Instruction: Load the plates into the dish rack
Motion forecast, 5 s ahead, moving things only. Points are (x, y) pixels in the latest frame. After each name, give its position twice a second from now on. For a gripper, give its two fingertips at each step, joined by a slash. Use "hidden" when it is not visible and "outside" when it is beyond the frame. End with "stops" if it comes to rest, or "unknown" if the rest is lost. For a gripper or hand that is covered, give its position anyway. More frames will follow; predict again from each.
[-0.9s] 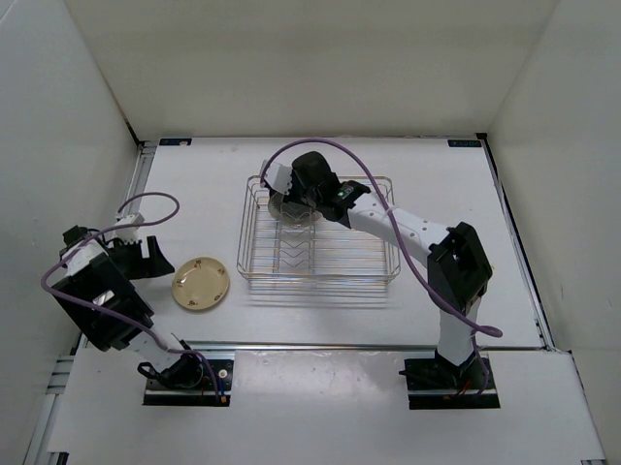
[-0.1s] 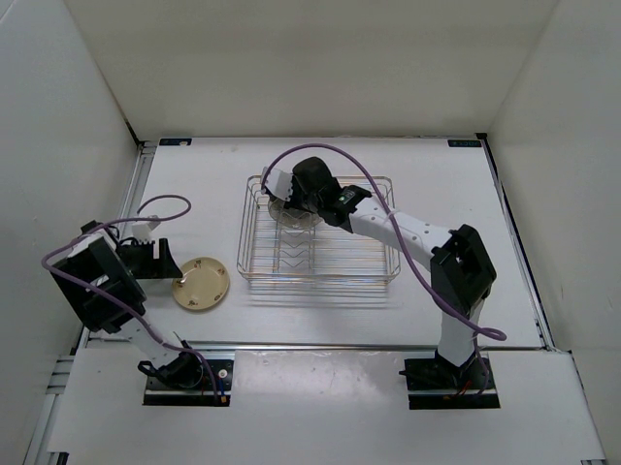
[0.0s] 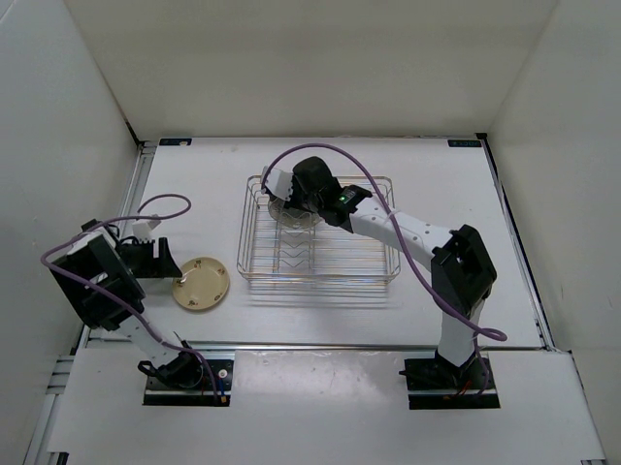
cream patterned plate: (201, 283) (201, 283) (201, 283) (201, 283) (200, 285) (200, 286) (198, 281) (183, 253) (174, 227) (185, 182) (223, 167)
robot's left gripper: (165, 274)/(182, 274) (171, 276)/(182, 275) (174, 279)/(181, 278) (176, 279)/(179, 279) (177, 280)/(178, 280) (177, 280)/(179, 280) (175, 273)/(176, 273) (158, 240)/(159, 240) (150, 216)/(152, 216) (152, 152)/(153, 153) (214, 161)/(215, 162)
robot's right gripper: (303, 192)/(303, 192) (302, 193)/(302, 193) (302, 195)/(302, 195) (302, 196)/(302, 196) (299, 203)/(300, 202) (297, 215)/(301, 200) (296, 220)/(304, 193) (305, 208)/(316, 179) (327, 181)/(344, 154) (377, 166)/(402, 142) (428, 175)/(459, 158)

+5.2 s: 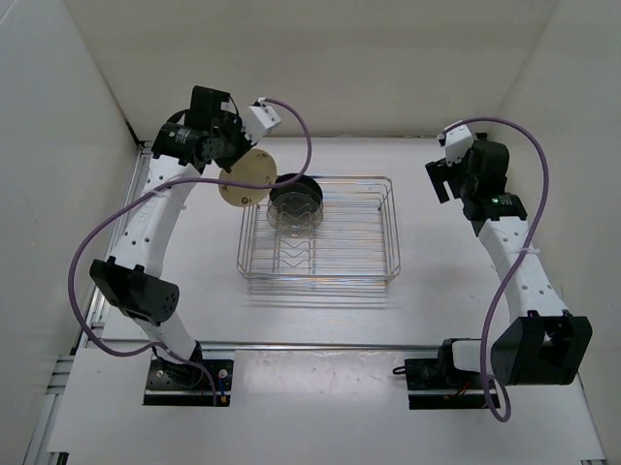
cream patterned plate: (247, 177) (277, 192) (289, 199) (292, 205) (293, 208) (294, 211) hidden hidden hidden (294, 222) (294, 222)
robot's left gripper: (237, 154)/(238, 156) (275, 167)/(276, 169) (280, 176)/(280, 178) (288, 184)/(288, 186) (292, 185)/(292, 187) (294, 184)/(294, 186) (297, 187)/(297, 189) (302, 202)/(302, 204) (309, 211)/(308, 213) stops
robot's right gripper: (443, 182)/(475, 167) (448, 197)/(481, 185) (451, 202)/(484, 191) (450, 204)/(484, 195) (452, 206)/(485, 198) (451, 207)/(485, 199) (453, 207)/(486, 199) (454, 208)/(487, 201) stops

